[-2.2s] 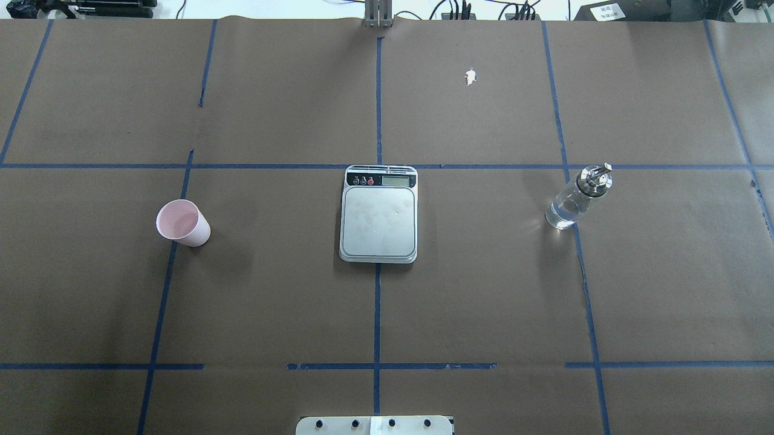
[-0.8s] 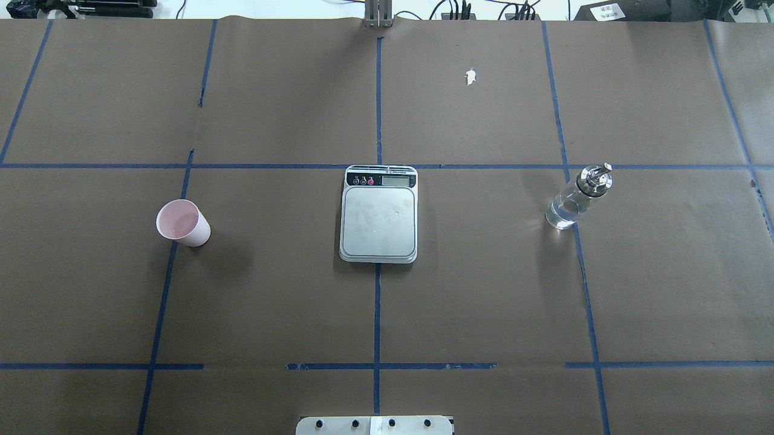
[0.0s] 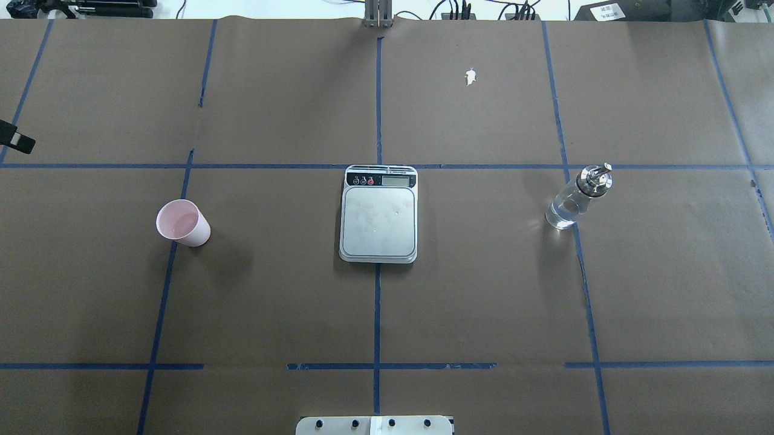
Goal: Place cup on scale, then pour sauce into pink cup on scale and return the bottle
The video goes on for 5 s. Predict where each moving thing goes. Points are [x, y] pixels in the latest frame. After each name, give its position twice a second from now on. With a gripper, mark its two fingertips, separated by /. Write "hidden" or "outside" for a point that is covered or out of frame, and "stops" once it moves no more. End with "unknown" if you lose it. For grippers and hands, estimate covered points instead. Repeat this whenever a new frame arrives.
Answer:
pink plastic cup: [184, 224] [184, 224] [184, 224] [184, 224] [184, 224] [184, 224] [184, 224] [186, 225] [189, 227] [229, 208] [316, 191]
robot's left gripper: outside/[30, 148] [44, 158]/[91, 167] [98, 192]/[147, 192] [118, 215]/[166, 213] [126, 216]/[174, 214] [135, 214]/[182, 212] [141, 219]/[183, 218] [158, 221]/[174, 220] [168, 225]/[170, 225] [206, 206]/[208, 205] [293, 189]/[295, 189]

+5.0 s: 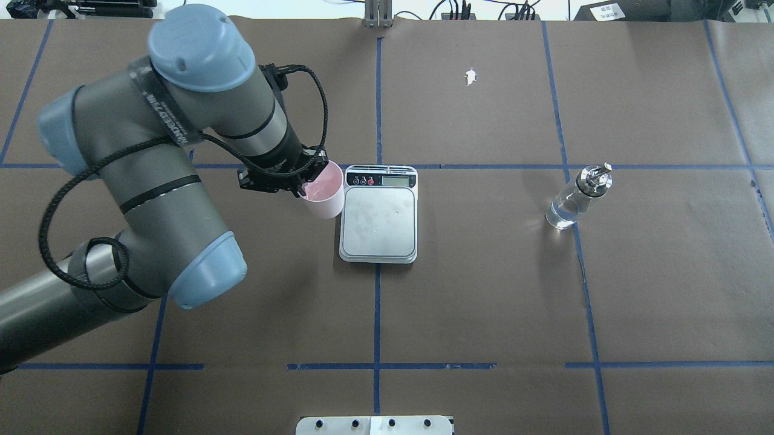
pink plastic cup: [322, 190] [349, 196] [374, 202] stops
robot's left gripper: [298, 191]/[300, 190] [342, 206]/[343, 205] [353, 203]/[355, 203] [357, 201]/[358, 201] [345, 205]/[371, 196] [328, 193]/[377, 176] [303, 175]/[355, 162] [236, 162]/[291, 155] [171, 137]/[229, 138] [117, 111]/[175, 120] [76, 92]/[134, 107]
robot's right gripper: outside outside outside outside outside outside outside outside [682, 223]/[731, 235] [605, 237]/[655, 243] [584, 225]/[633, 228]

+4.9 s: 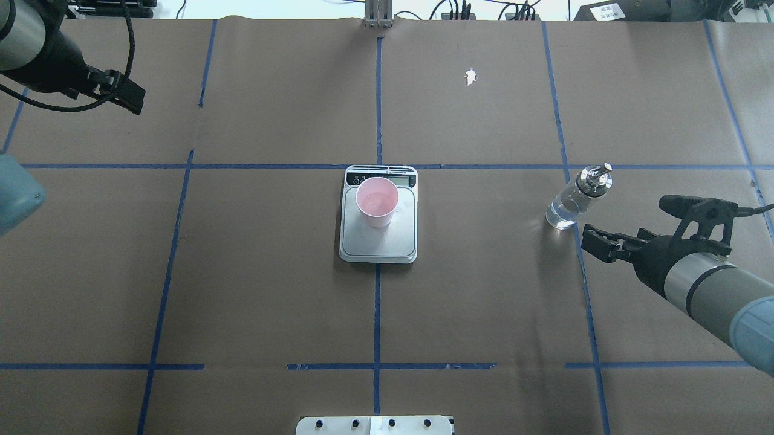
clear glass bottle with metal spout: [577, 199] [577, 199] [577, 199] [577, 199] [577, 199] [577, 199] [576, 199] [576, 198] [568, 186] [556, 172] [536, 155]
robot's left gripper: [79, 93]/[138, 108] [67, 86]/[126, 103] [61, 83]/[120, 99] [51, 82]/[110, 100] [21, 74]/[80, 95] [19, 74]/[78, 95] [18, 74]/[78, 94] [17, 73]/[77, 93] [2, 62]/[63, 83] outside/[58, 80] outside/[53, 77]
robot's right gripper: [586, 230]/[636, 233] [574, 218]/[621, 216] [569, 216]/[615, 213] [563, 213]/[609, 210] [559, 213]/[604, 209] [553, 205]/[598, 200] [555, 199]/[600, 194] [553, 196]/[593, 192] [547, 181]/[580, 177] [539, 170]/[574, 159] [522, 155]/[557, 142]

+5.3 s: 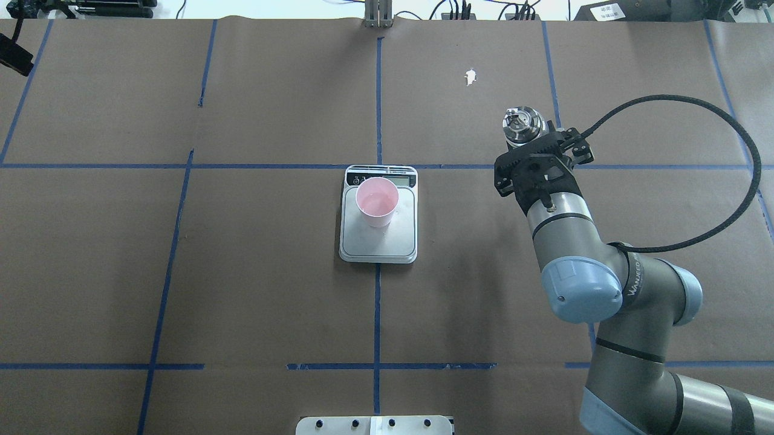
clear glass bottle with metal spout: [524, 145] [510, 134] [502, 124] [490, 131] [481, 142] [475, 148] [469, 154] [464, 158] [464, 155] stops
robot's left gripper: outside/[23, 69] outside outside outside outside outside outside stops
robot's right gripper: [512, 142]/[547, 126] [494, 133]/[526, 111] [493, 129]/[521, 107] [483, 136]/[504, 114] [476, 146]/[493, 125] [473, 153]/[488, 134] [470, 157]/[483, 139] [462, 157]/[470, 140] [465, 153]/[467, 136] stops

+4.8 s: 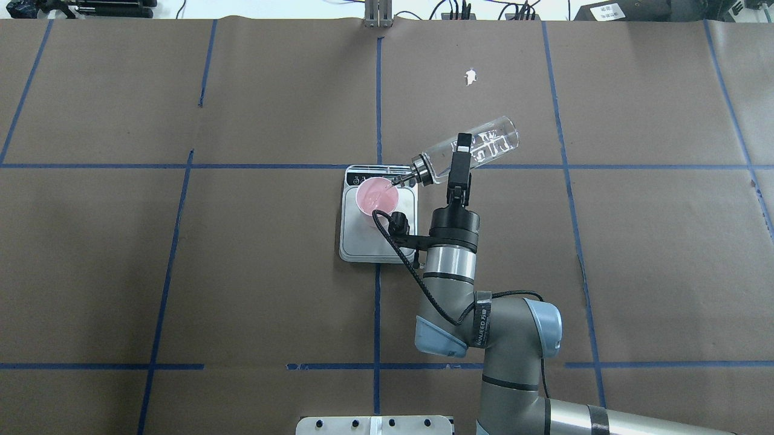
clear glass bottle with metal spout: [464, 151] [464, 150] [464, 150] [462, 150] [457, 148] [452, 143] [450, 138] [475, 132] [508, 126] [546, 136] [565, 150]
robot's right gripper: [465, 152]/[466, 135] [465, 151]/[466, 134] [464, 151]/[466, 134] [463, 151]/[466, 133] [458, 150]/[462, 132] [451, 144]/[458, 123] [445, 142]/[461, 119] [458, 136]/[489, 117] [489, 120]/[527, 105] [525, 135]/[562, 131] [547, 149]/[583, 150]

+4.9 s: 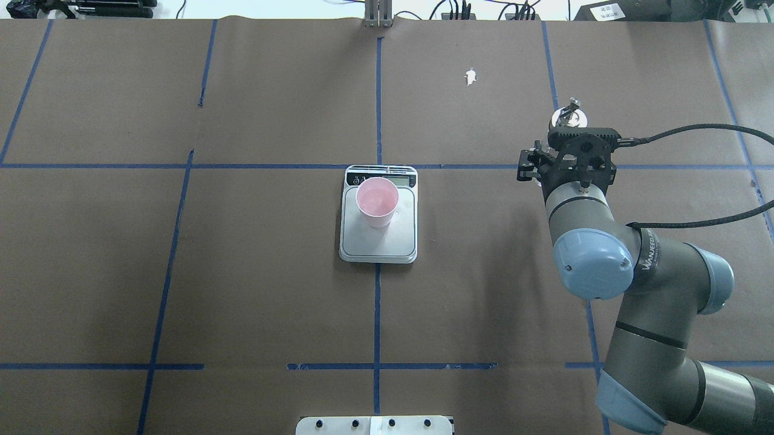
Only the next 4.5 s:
clear glass bottle with metal spout: [561, 147] [578, 161] [589, 171] [603, 177] [593, 188] [588, 192] stops
robot's right gripper: [541, 147]/[577, 147] [564, 157]/[599, 161] [572, 165]/[606, 172] [584, 170]/[617, 177] [575, 182]/[609, 188] [572, 186]/[605, 191] stops

